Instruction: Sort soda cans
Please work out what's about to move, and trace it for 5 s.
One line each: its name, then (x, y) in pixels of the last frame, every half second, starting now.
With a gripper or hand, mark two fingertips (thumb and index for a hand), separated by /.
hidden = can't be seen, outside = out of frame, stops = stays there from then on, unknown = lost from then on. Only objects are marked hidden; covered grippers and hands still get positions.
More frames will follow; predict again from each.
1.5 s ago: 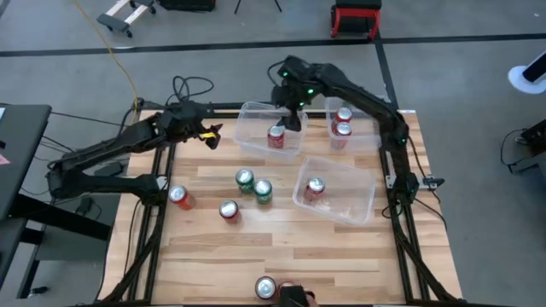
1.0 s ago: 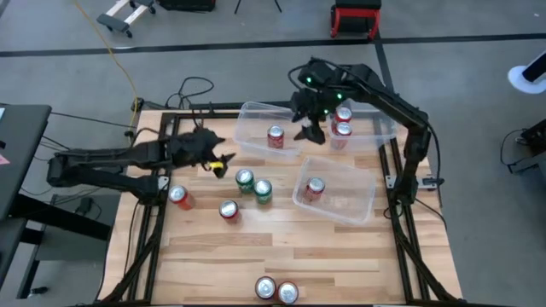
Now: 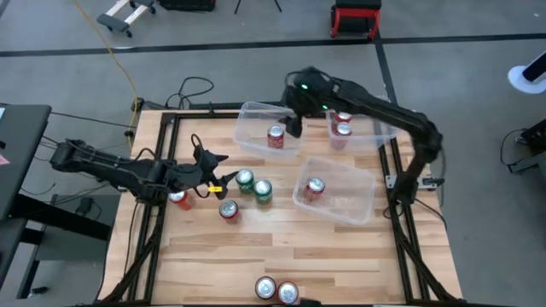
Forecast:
dark red soda can: (276, 137) (276, 137) (276, 137) (276, 137) (276, 137) (279, 139) (284, 140) (285, 140) (285, 140) (288, 134) (311, 148)
human hand: outside outside (299, 299)/(299, 287) (299, 301)/(299, 289) (299, 300)/(299, 288) (305, 301)/(305, 290) (308, 303)/(310, 290) (308, 303)/(309, 292) (307, 304)/(308, 295) (317, 305)/(319, 300) outside
robot's left gripper: (229, 157)/(238, 171) (228, 153)/(237, 169) (225, 146)/(235, 160) stops
robot's right gripper: (278, 122)/(283, 106) (274, 130)/(274, 114) (274, 132)/(273, 117) (274, 135)/(273, 121) (275, 140)/(274, 126) (282, 141)/(280, 128) (290, 148)/(288, 132) (286, 147)/(284, 131) (287, 144)/(285, 133) (291, 137)/(289, 125) (317, 133)/(317, 118)

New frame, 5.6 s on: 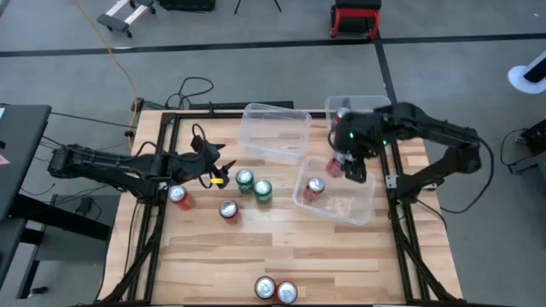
dark red soda can: (338, 165) (335, 180) (332, 191) stops
robot's left gripper: (226, 145)/(236, 160) (226, 142)/(237, 156) (225, 146)/(236, 159) (227, 147)/(237, 161) (231, 149)/(241, 162) (238, 167)/(243, 185) (249, 219)/(246, 239) (259, 255)/(252, 276) (261, 270)/(249, 294) (269, 275)/(257, 299) (280, 282)/(269, 305)
robot's right gripper: (341, 169)/(343, 153) (342, 197)/(345, 181) (336, 196)/(339, 181) (331, 199)/(334, 180) (333, 197)/(338, 177) (325, 188)/(330, 167) (308, 191)/(312, 168) (308, 202)/(311, 178) (308, 202)/(311, 178) (310, 209)/(313, 185) (311, 213)/(315, 190)

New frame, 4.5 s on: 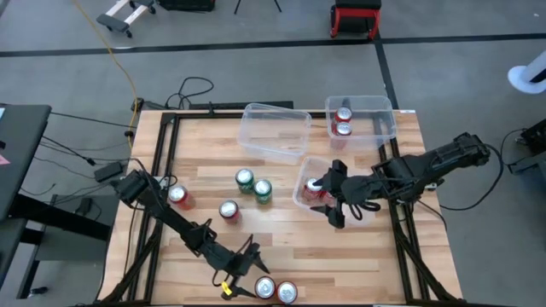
dark red soda can: (265, 288) (267, 284) (268, 279) (278, 254) (288, 229) (286, 235) (283, 235) (280, 233) stops
robot's left gripper: (269, 275)/(257, 299) (280, 282)/(269, 305) (280, 275)/(274, 294) (292, 238)/(290, 257) (299, 221)/(299, 240) (296, 227)/(295, 247) (290, 225)/(288, 245) (290, 225)/(288, 245) (286, 219)/(285, 240) (258, 213)/(261, 234) (245, 218)/(251, 239)
robot's right gripper: (310, 209)/(313, 185) (311, 213)/(315, 190) (318, 223)/(322, 200) (315, 237)/(317, 214) (304, 241)/(301, 219) (292, 248)/(285, 223) (288, 246)/(282, 223) (285, 247)/(279, 223) (280, 244)/(274, 220) (277, 248)/(270, 222) (273, 240)/(270, 215)

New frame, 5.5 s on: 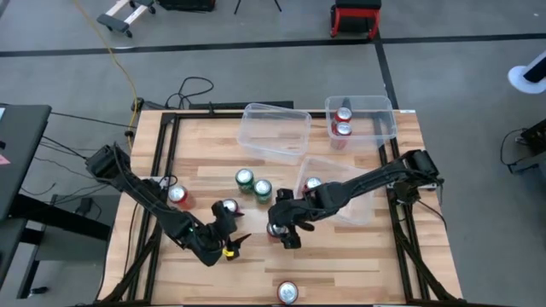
dark red soda can: (276, 231) (276, 232) (276, 233) (288, 226) (336, 198) (354, 190) (350, 194) (346, 196) (345, 199) stops
robot's right gripper: (273, 237)/(271, 214) (276, 242)/(273, 219) (276, 240)/(274, 222) (282, 241)/(280, 223) (329, 210)/(334, 191) (350, 195)/(360, 182) (349, 200)/(359, 188) (340, 201)/(350, 190) (339, 202)/(351, 188) (339, 204)/(351, 190) (332, 203)/(340, 186)

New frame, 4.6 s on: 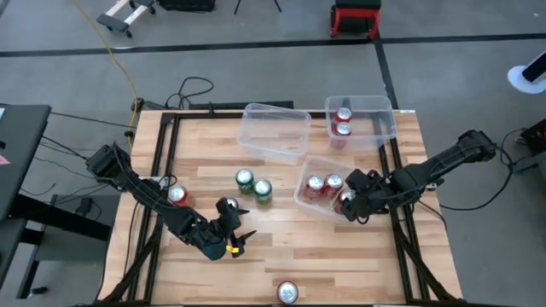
bright red soda can: (288, 293) (288, 293) (288, 293) (288, 293) (288, 293) (289, 293) (289, 293) (287, 293) (286, 286) (286, 280) (281, 276)
robot's left gripper: (250, 212)/(257, 231) (252, 216)/(257, 236) (261, 248)/(257, 272) (264, 260)/(261, 282) (276, 270)/(274, 292) (278, 270)/(277, 292) (275, 268)/(276, 289) (274, 269)/(276, 289) (275, 256)/(279, 275) (281, 258)/(284, 278) (273, 240)/(279, 259)
robot's right gripper: (338, 203)/(350, 189) (328, 208)/(334, 190) (329, 268)/(322, 244) (314, 291)/(305, 268) (301, 299)/(291, 276) (304, 305)/(294, 282) outside/(317, 305) outside/(296, 305) (297, 305)/(291, 295) (297, 294)/(293, 285) (286, 275)/(284, 267)

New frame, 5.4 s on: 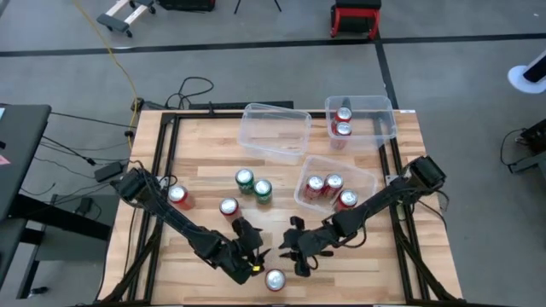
bright red soda can: (275, 280) (275, 280) (275, 280) (279, 277) (289, 267) (289, 263) (291, 256) (312, 221) (352, 142) (366, 111) (362, 117)
robot's left gripper: (263, 231)/(271, 249) (251, 248)/(255, 269) (260, 269)/(264, 292) (267, 265)/(271, 286) (275, 251)/(280, 271) (276, 249)/(281, 268) (275, 247)/(280, 267) (268, 239)/(274, 262) (256, 203)/(265, 225) (255, 186)/(265, 206) (250, 179)/(260, 199)
robot's right gripper: (279, 257)/(278, 249) (287, 269)/(285, 259) (286, 278)/(281, 259) (288, 289)/(279, 262) (287, 281)/(280, 255) (289, 275)/(284, 253) (289, 269)/(285, 251) (307, 241)/(305, 222) (343, 149)/(353, 136) (358, 109)/(373, 105) (355, 104)/(369, 103)

